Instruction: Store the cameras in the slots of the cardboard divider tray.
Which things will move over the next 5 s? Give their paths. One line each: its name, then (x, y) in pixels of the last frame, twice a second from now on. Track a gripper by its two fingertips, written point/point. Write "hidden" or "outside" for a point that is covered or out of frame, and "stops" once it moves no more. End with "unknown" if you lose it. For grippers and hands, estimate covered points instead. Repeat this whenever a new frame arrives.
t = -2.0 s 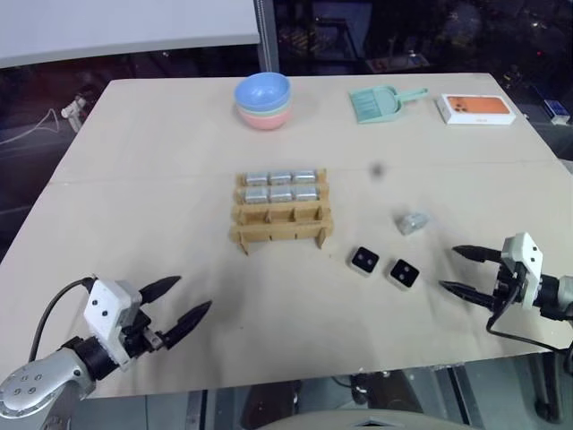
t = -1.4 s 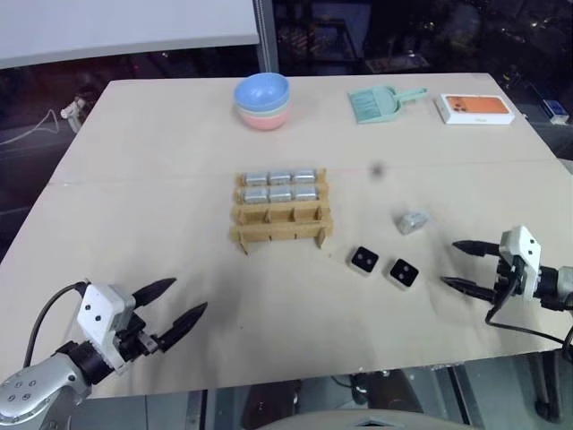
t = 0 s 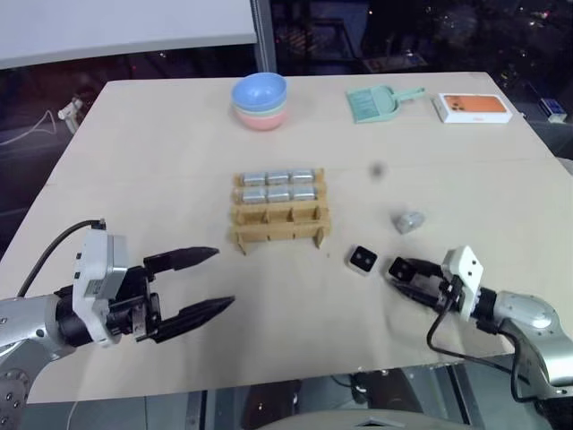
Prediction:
black and silver cube camera: (400, 272) (338, 225) (290, 243) (290, 245) (279, 235) (255, 199) (252, 198) (252, 197) (260, 206) (253, 206) (258, 211)
left gripper: (219, 251)/(235, 297) (269, 231)/(292, 254) (290, 234)/(305, 250) (297, 237)/(302, 246) (286, 228)/(291, 236) (261, 193)/(266, 204) (255, 189)/(260, 206) (256, 189)/(260, 206) (266, 197)/(267, 215) (259, 197)/(259, 215) (264, 202)/(264, 220)
right gripper: (399, 259)/(390, 282) (333, 207)/(331, 238) (282, 227)/(287, 261) (286, 228)/(293, 267) (319, 227)/(321, 278) (412, 242)/(405, 287) (434, 240)/(423, 281) (449, 252)/(441, 293) (445, 251)/(435, 290) (441, 249)/(431, 290) (437, 243)/(427, 286)

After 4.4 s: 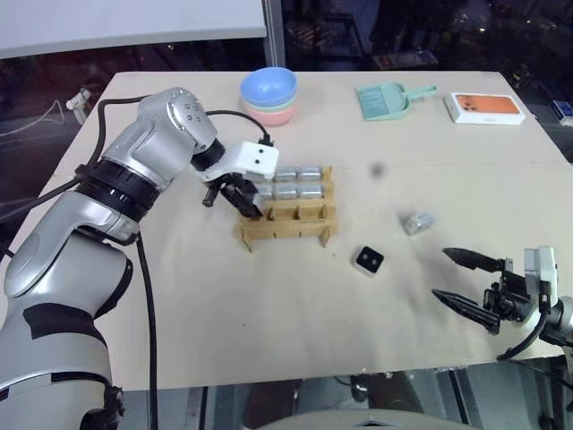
black and silver cube camera: (368, 261) (368, 261) (369, 259) (367, 259) (364, 258) (364, 258) (364, 254) (361, 251) (315, 246) (312, 245) (309, 244)
silver-grey cube camera: (418, 223) (418, 223) (418, 222) (417, 221) (413, 220) stops
left gripper: (258, 196)/(258, 214) (263, 202)/(263, 220) (266, 201)/(266, 219) (278, 189)/(275, 217) (267, 192)/(267, 232) (217, 230)/(232, 266) (208, 236)/(230, 269) (250, 231)/(270, 252) (292, 232)/(304, 247) (297, 233)/(307, 245) (301, 234)/(311, 243)
right gripper: (442, 250)/(432, 290) (438, 244)/(428, 287) (436, 239)/(424, 282) (434, 235)/(421, 278) (424, 236)/(409, 275) (388, 242)/(374, 276) (369, 243)/(360, 266) (363, 237)/(358, 263) (314, 229)/(315, 259) (311, 228)/(312, 259) (309, 226)/(310, 260)

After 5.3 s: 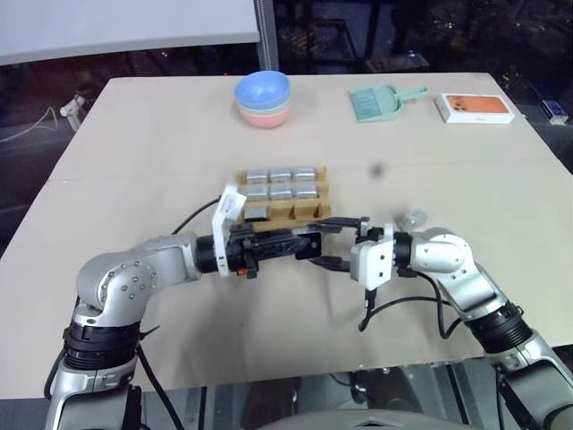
black and silver cube camera: (307, 244) (292, 201) (290, 193) (294, 201) (289, 202) (287, 205) (290, 208) (287, 210) (284, 211) stops
silver-grey cube camera: (411, 219) (415, 222) (417, 223) (417, 223) (417, 223) (417, 223) (417, 223) (417, 222) (416, 220) (399, 216) (354, 206)
left gripper: (304, 235)/(312, 242) (289, 193)/(300, 203) (287, 183)/(301, 197) (294, 191)/(306, 206) (288, 192)/(300, 207) (285, 196)/(299, 211) (286, 192)/(294, 224) (254, 210)/(263, 253) (214, 233)/(225, 285) (193, 245)/(207, 297) (184, 243)/(200, 293)
right gripper: (307, 225)/(308, 260) (384, 244)/(375, 287) (432, 259)/(421, 297) (438, 255)/(426, 293) (436, 254)/(424, 291) (436, 254)/(424, 291) (436, 254)/(424, 291) (429, 233)/(422, 270) (419, 208)/(420, 244) (397, 196)/(401, 227) (355, 190)/(358, 216)

